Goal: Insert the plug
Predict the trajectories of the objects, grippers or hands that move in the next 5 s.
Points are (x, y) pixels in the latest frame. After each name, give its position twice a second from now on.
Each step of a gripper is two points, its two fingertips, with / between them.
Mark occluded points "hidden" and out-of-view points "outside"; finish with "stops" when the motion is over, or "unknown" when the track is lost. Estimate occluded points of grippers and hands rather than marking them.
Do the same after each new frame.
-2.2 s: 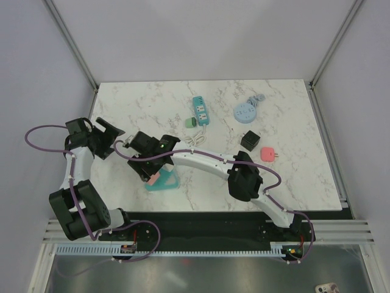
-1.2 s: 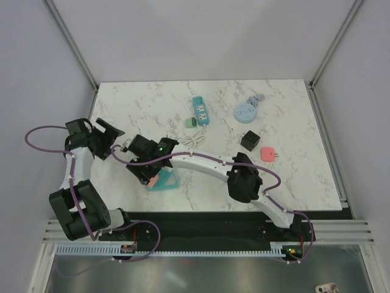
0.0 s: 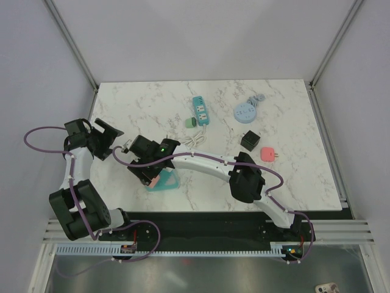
robot's left gripper: (113, 149)/(122, 133) (113, 149)/(122, 133) (113, 149)/(122, 133) (112, 149)/(121, 133) (112, 149)/(121, 133) (112, 149)/(121, 133) (111, 149)/(120, 133) (111, 149)/(120, 133) (112, 148)/(121, 132) (118, 141)/(127, 127) (150, 134)/(163, 128)
robot's right gripper: (145, 182)/(154, 171) (145, 182)/(153, 171) (147, 182)/(155, 170) (148, 182)/(156, 170) (149, 184)/(157, 172) (149, 183)/(157, 172) (149, 184)/(157, 172) (149, 184)/(156, 172) (147, 182)/(155, 170) (148, 181)/(160, 164) (188, 141)/(208, 132)

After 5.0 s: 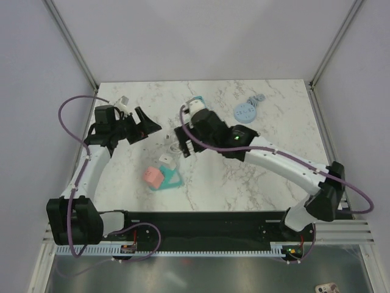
black cube adapter: hidden (250, 140) (250, 140) (250, 141) (248, 141) hidden hidden (220, 142) (210, 160) (207, 165) (204, 167)
robot's left gripper: (147, 135)/(160, 127) (168, 134)/(180, 134) (168, 136)/(179, 136) (168, 137)/(179, 136) (168, 137)/(179, 137) (168, 137)/(179, 137) (168, 137)/(179, 137) (176, 130)/(182, 136) (189, 137)/(186, 164) (204, 149)/(196, 175) (207, 153)/(199, 178)
robot's right gripper: (182, 146)/(201, 136) (243, 128)/(261, 136) (247, 127)/(263, 138) (242, 136)/(256, 144) (226, 145)/(244, 147) (237, 146)/(256, 148) (239, 144)/(250, 146) (216, 149)/(227, 146) (214, 171)/(218, 169) (211, 177)/(213, 175) (208, 178)/(210, 176)

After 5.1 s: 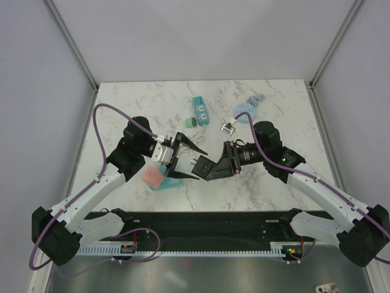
black cube adapter: (203, 167) (204, 164) (207, 152) (209, 146) (210, 149) (208, 153) (205, 152) (203, 153) (205, 153) (219, 152) (237, 149)
robot's left gripper: (208, 155)/(199, 178) (208, 158)/(201, 176) (207, 140)/(207, 158) (205, 135)/(208, 152) (208, 140)/(209, 155) (209, 138)/(207, 145) (205, 144)/(202, 145) (205, 146)/(202, 145) (206, 145)/(202, 144) (206, 114)/(208, 112) (194, 116)/(202, 116)
robot's right gripper: (208, 178)/(210, 176) (207, 177)/(210, 176) (207, 154)/(212, 155) (206, 144)/(213, 146) (216, 150)/(227, 140) (223, 163)/(229, 137) (220, 164)/(223, 135) (208, 166)/(207, 138) (205, 163)/(205, 143) (216, 161)/(222, 145) (237, 148)/(250, 142)

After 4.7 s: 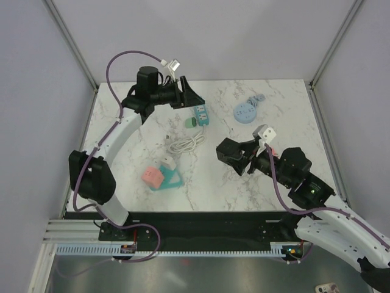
black cube adapter: (228, 151) (243, 147) (245, 146) (248, 146) (255, 139) (231, 121) (216, 117) (212, 121) stops
teal rectangular power strip: (200, 110) (201, 111) hidden (203, 117) (210, 128) stops
coiled white cord: (186, 143) (186, 143) (186, 145) (192, 151) (203, 164) stops
robot's left gripper: (197, 104)/(205, 102) (194, 127)/(204, 127) (199, 139)/(209, 141) (206, 149)/(209, 150) (224, 160)/(229, 161) (209, 139)/(220, 138) (172, 132)/(182, 128) (167, 140)/(178, 138) (165, 144)/(176, 143) stops
robot's right gripper: (224, 156)/(235, 144) (239, 147)/(252, 144) (240, 146)/(254, 143) (243, 146)/(257, 145) (251, 137)/(267, 137) (229, 119)/(246, 117) (208, 115)/(222, 110) (207, 121)/(218, 116) stops

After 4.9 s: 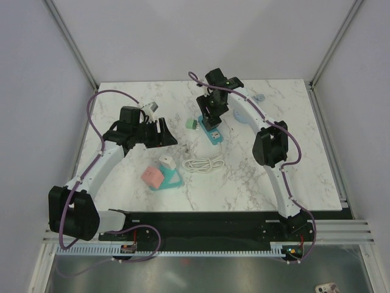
robot's right gripper: (206, 122)/(217, 117) (208, 124)/(219, 119) (206, 120)/(217, 115) (209, 123)/(220, 119) (207, 124)/(218, 120) (207, 124)/(218, 119) (206, 123)/(217, 119) (203, 124)/(214, 118) (202, 123)/(214, 119) (201, 121)/(213, 117) (198, 112)/(214, 108)

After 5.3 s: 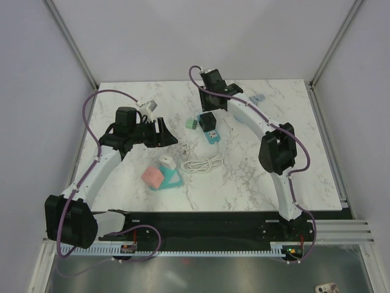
small green plug: (191, 124) (191, 124) (191, 124) (191, 124) (191, 124) (187, 131) (186, 134) (186, 134) (185, 134) (185, 132) (177, 119)
robot's left gripper: (167, 141)/(177, 141) (167, 141)/(177, 141) (166, 141)/(177, 140) (161, 136)/(172, 136) (160, 136)/(171, 136) (159, 136)/(170, 136) (158, 136)/(169, 135) (158, 136)/(169, 135) (158, 135)/(169, 135) (158, 136)/(169, 135) (159, 131)/(171, 131)
robot's right gripper: (204, 108)/(211, 107) (207, 117)/(211, 116) (186, 112)/(198, 105) (183, 129)/(193, 119) (185, 126)/(193, 118) (181, 132)/(188, 127) (179, 138)/(189, 130) (182, 138)/(193, 131) (180, 133)/(192, 130) (181, 130)/(189, 129) (176, 114)/(183, 115)

